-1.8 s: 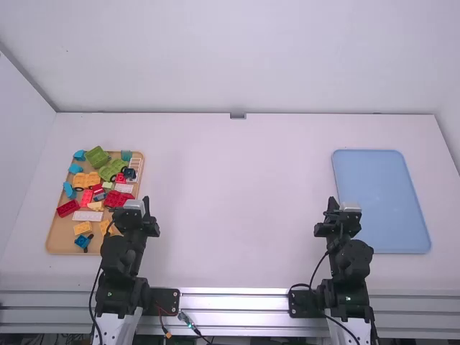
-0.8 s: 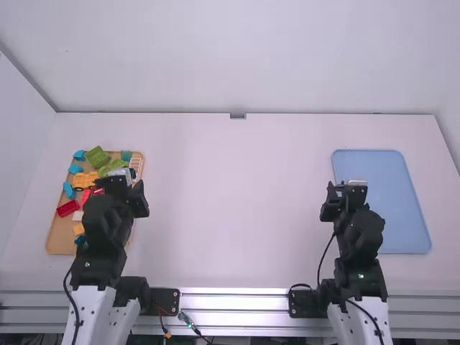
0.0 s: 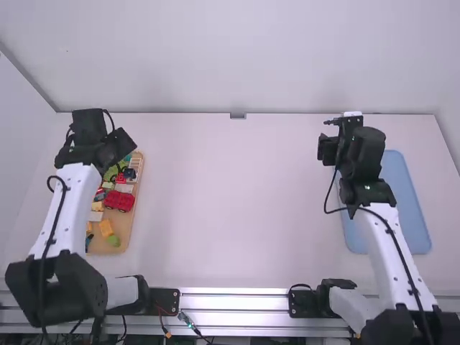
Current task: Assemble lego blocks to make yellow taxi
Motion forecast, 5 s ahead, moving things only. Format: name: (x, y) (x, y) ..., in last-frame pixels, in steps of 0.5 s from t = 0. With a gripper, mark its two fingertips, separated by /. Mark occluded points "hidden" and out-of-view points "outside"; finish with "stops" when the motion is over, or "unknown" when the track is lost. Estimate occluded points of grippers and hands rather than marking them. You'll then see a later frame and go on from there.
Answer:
yellow wheeled car base: hidden (86, 180) (86, 180) (86, 180) (86, 180) (86, 180) (86, 180) (86, 180) (87, 180) (87, 180) (86, 167)
robot's left gripper: (107, 156)/(127, 141) (86, 164)/(103, 139) (83, 173)/(96, 147) (84, 182)/(95, 159) (85, 185)/(94, 164) (82, 185)/(92, 163) (79, 182)/(87, 165) (86, 189)/(93, 172) (90, 190)/(95, 173) (93, 188)/(96, 174) (89, 192)/(93, 178)
robot's right gripper: (323, 134)/(350, 131) (316, 119)/(348, 115) (311, 116)/(344, 111) stops

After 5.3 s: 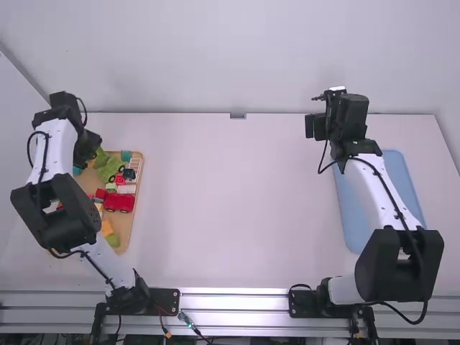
yellow wheeled car base: (84, 155) (192, 156) (237, 201) stops
robot's left gripper: (82, 167)/(91, 152) (177, 138)/(193, 145) (230, 195)/(229, 211) (230, 192)/(231, 219) (213, 155)/(227, 179) (113, 176)/(141, 165) (91, 209)/(105, 190) (89, 211)/(99, 195) (92, 211)/(99, 200) (96, 211)/(101, 204) (96, 210)/(100, 202)

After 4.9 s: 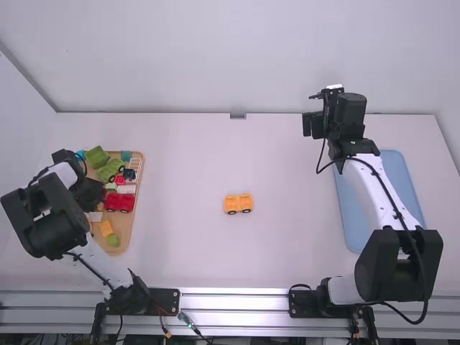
robot's left gripper: (95, 209)/(99, 201) (97, 211)/(101, 204) (99, 210)/(101, 206) (93, 159)/(98, 155) (199, 143)/(203, 146) (224, 152)/(228, 156) (228, 147)/(232, 151) (229, 148)/(233, 152) (230, 148)/(233, 151) (222, 155)/(241, 175) (212, 131)/(219, 153)
robot's right gripper: (307, 114)/(339, 109) (307, 114)/(339, 109) (303, 115)/(335, 109) (283, 103)/(310, 95) (253, 129)/(264, 125) (239, 145)/(245, 141) (232, 149)/(238, 146) (231, 149)/(236, 147) (233, 148)/(236, 146) (236, 147)/(239, 145) (245, 150)/(246, 146)

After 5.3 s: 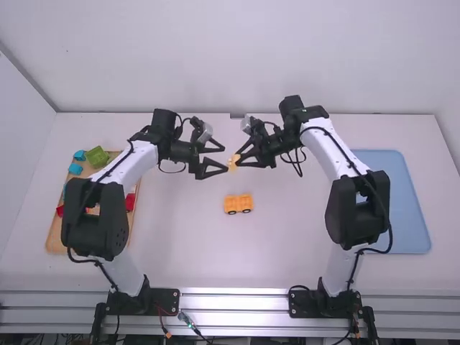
small yellow lego block: (234, 163) (231, 163) (232, 163) (233, 162) (233, 162) (232, 161) (228, 176) (218, 190) (203, 198) (200, 206) (200, 204)
robot's left gripper: (224, 148)/(227, 168) (235, 159)/(235, 176) (233, 159)/(234, 172) (231, 158)/(231, 170) (234, 162)/(234, 171) (233, 163)/(234, 169) (229, 174)/(232, 179) (202, 192)/(206, 197) (197, 197)/(204, 199) (200, 207)/(204, 201) (201, 208)/(202, 201)
robot's right gripper: (238, 162)/(238, 156) (235, 164)/(235, 157) (236, 164)/(236, 157) (236, 164)/(236, 157) (236, 164)/(236, 157) (236, 170)/(235, 145) (258, 145)/(269, 125) (273, 133)/(297, 123) (275, 130)/(304, 126) (285, 132)/(314, 131) (273, 142)/(302, 141)

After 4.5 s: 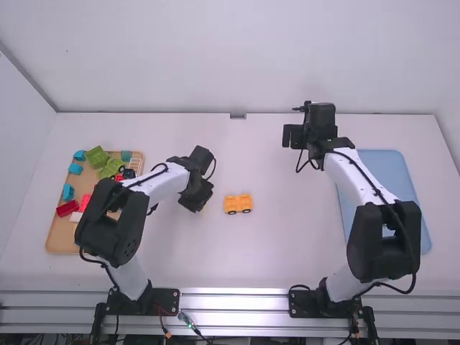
robot's left gripper: (200, 207)/(204, 201) (201, 208)/(202, 201) (201, 209)/(201, 202) (200, 220)/(203, 195) (190, 169)/(217, 159) (194, 154)/(210, 175) (201, 173)/(202, 198) (204, 189)/(206, 209) (203, 195)/(204, 208) (204, 197)/(204, 204) (203, 196)/(204, 204)
robot's right gripper: (285, 132)/(314, 131) (273, 142)/(302, 141) (279, 139)/(309, 136) (275, 140)/(305, 137) (275, 140)/(305, 137) (275, 140)/(305, 137) (275, 137)/(305, 134) (269, 140)/(299, 134) (264, 142)/(293, 134) (263, 141)/(292, 133) (268, 145)/(297, 134)

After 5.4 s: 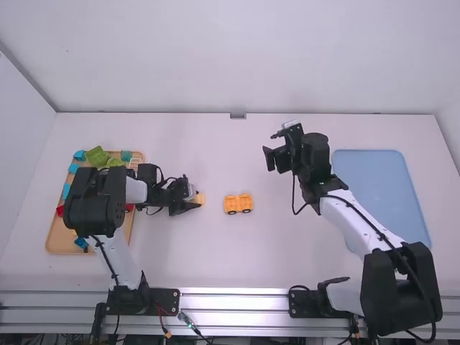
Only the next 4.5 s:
small yellow lego block: (198, 199) (199, 200) (208, 188) (224, 198) (227, 200) (229, 201) (228, 194) stops
robot's left gripper: (199, 193)/(201, 205) (200, 197)/(201, 203) (211, 185)/(212, 193) (228, 197)/(229, 204) (228, 196)/(229, 203) (230, 197)/(231, 204) (230, 193)/(231, 200) stops
robot's right gripper: (264, 147)/(292, 135) (262, 152)/(289, 139) (253, 192)/(262, 168) (248, 215)/(249, 189) (239, 214)/(237, 190) (241, 211)/(240, 195) (239, 204)/(240, 189) stops

